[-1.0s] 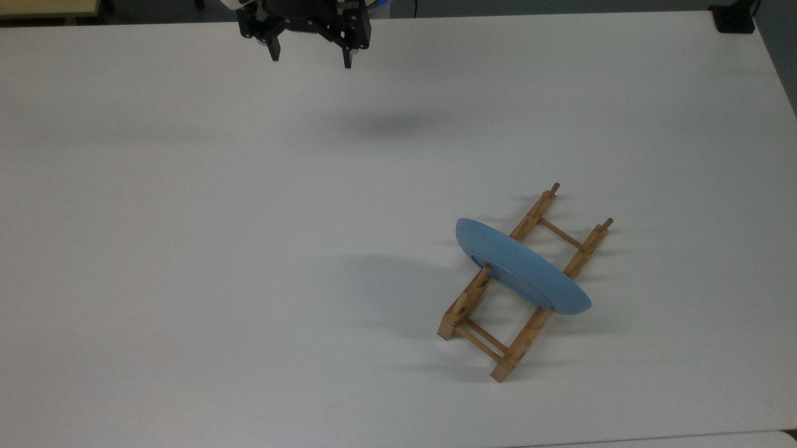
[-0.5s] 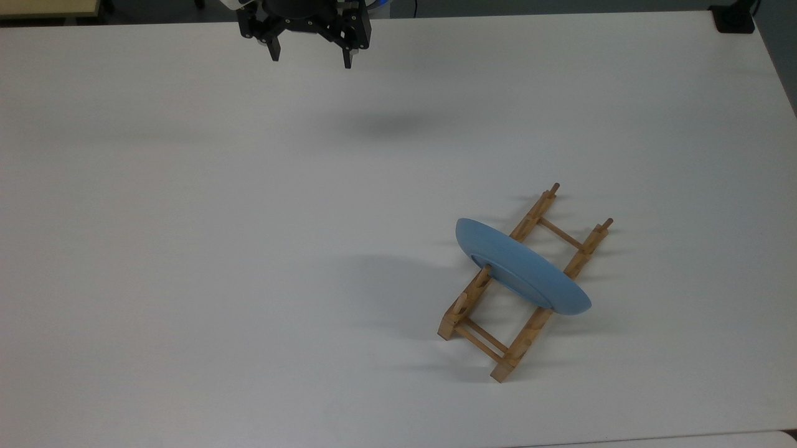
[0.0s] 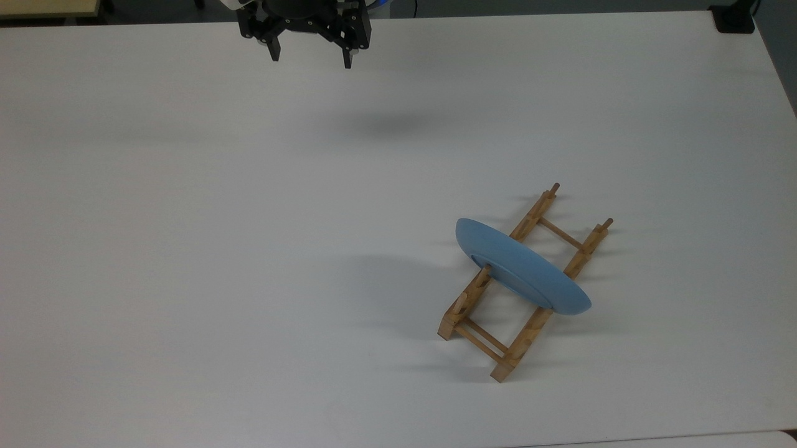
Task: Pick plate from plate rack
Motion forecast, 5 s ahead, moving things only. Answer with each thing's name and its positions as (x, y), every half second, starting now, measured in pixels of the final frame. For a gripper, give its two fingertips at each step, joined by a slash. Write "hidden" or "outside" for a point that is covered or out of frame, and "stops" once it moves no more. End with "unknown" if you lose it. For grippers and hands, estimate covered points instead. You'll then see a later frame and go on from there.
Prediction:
blue plate: (523, 266) (523, 266) (523, 266) (523, 266) (523, 266) (523, 266) (523, 266) (523, 266) (523, 266) (528, 272) (539, 285)
wooden plate rack: (524, 284) (524, 284) (524, 284) (524, 284) (524, 284) (524, 284) (524, 284) (524, 284) (524, 284) (532, 293) (548, 314)
gripper: (280, 56)/(346, 63) (280, 56)/(346, 63) (278, 57)/(344, 65) (287, 76)/(351, 84) (297, 90)/(365, 94) (375, 126)/(448, 124) (457, 200)/(510, 207) (478, 222)/(524, 232) (482, 245)/(519, 254) (503, 254)/(511, 256) (504, 256)/(506, 257)

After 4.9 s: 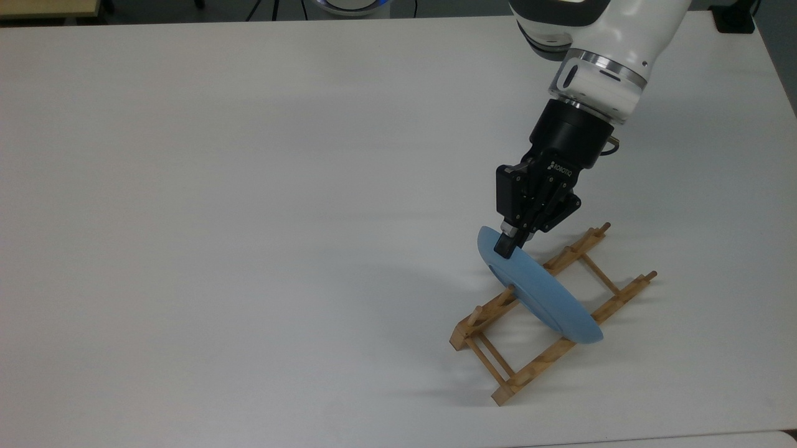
blue plate: (539, 285) (538, 283) (530, 259) (488, 215) (404, 164) (363, 144) (353, 144) (321, 179) (311, 181) stops
gripper: (504, 256)/(506, 257) (504, 255)/(506, 256) (486, 217)/(490, 218) (418, 182)/(423, 183) (315, 142)/(319, 142) (294, 140)/(298, 140) (292, 146)/(295, 145) (258, 185)/(261, 184) (242, 186)/(257, 183) (205, 166)/(262, 165) (243, 91)/(307, 94)

